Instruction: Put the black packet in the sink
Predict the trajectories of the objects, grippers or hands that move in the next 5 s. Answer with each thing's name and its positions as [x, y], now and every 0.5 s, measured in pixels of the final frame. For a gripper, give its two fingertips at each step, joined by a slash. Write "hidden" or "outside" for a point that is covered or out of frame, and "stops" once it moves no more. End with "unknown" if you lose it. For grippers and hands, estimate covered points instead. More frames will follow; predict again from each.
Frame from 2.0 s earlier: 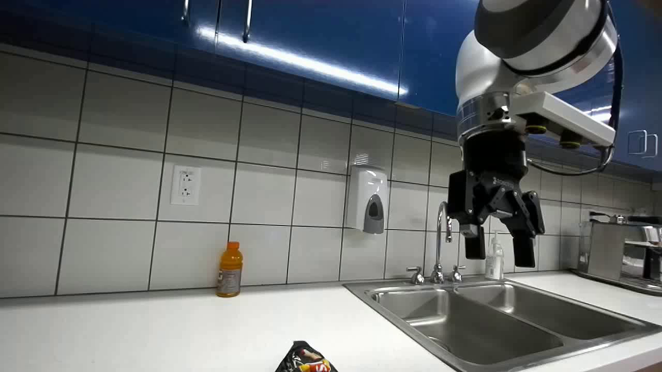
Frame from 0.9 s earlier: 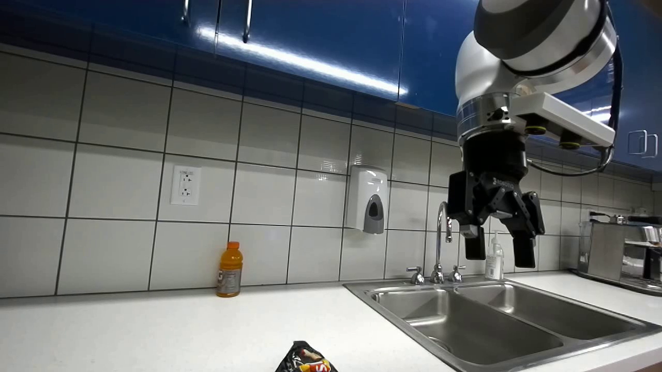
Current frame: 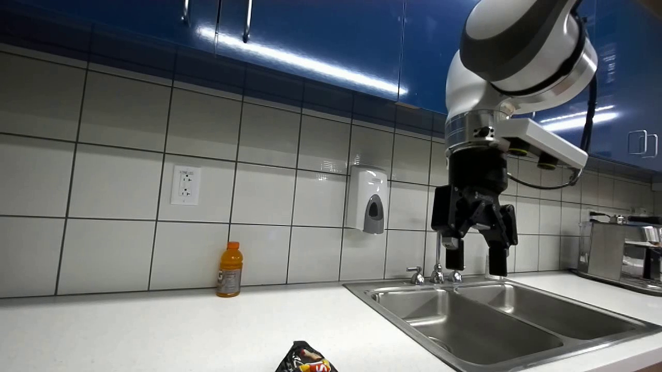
gripper: [494, 274]/[458, 270] [462, 283]/[428, 281] [432, 287]/[396, 286] [405, 299]/[363, 299] [381, 315]/[333, 314] [357, 333]/[304, 328] [336, 349]/[278, 341] [332, 358]/[275, 346] outside/[275, 367] outside outside/[270, 368]

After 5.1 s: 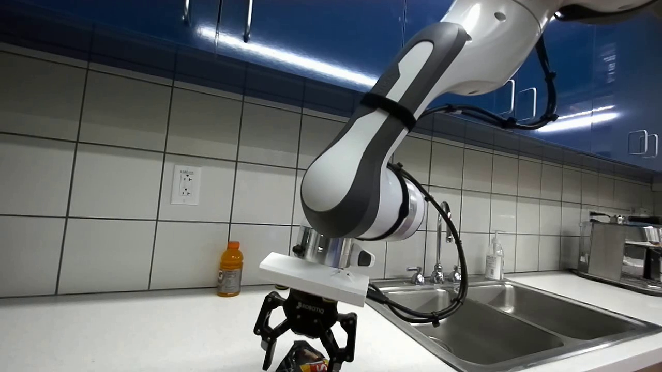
black snack packet: [306, 366] [306, 366] [306, 366] [302, 368] [294, 368] [326, 349] [385, 331] [429, 315] [469, 308] [488, 309] [492, 314]
gripper: outside/[269, 367] outside/[266, 366] outside/[268, 368] outside outside [326, 348]/[326, 348] [384, 324]/[384, 323] [428, 307]/[427, 307] [471, 300]/[471, 300] [492, 302]/[491, 302] [493, 309]/[492, 309]

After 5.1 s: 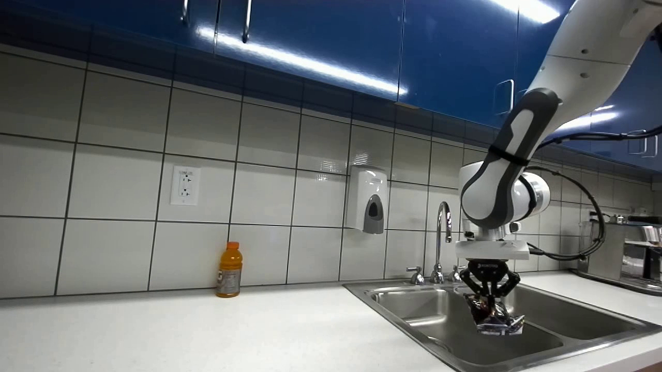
black snack packet: [493, 315] [486, 324] [481, 339] [479, 348] [479, 355] stops
gripper: [492, 311]/[492, 311] [486, 319]/[485, 319] [480, 336]/[480, 336] [482, 348]/[481, 348] [483, 357]/[483, 357] [487, 361]/[483, 360] [499, 352]/[473, 349] [496, 313]/[460, 309] [491, 308]/[452, 300] [497, 321]/[452, 312] [499, 333]/[453, 323]

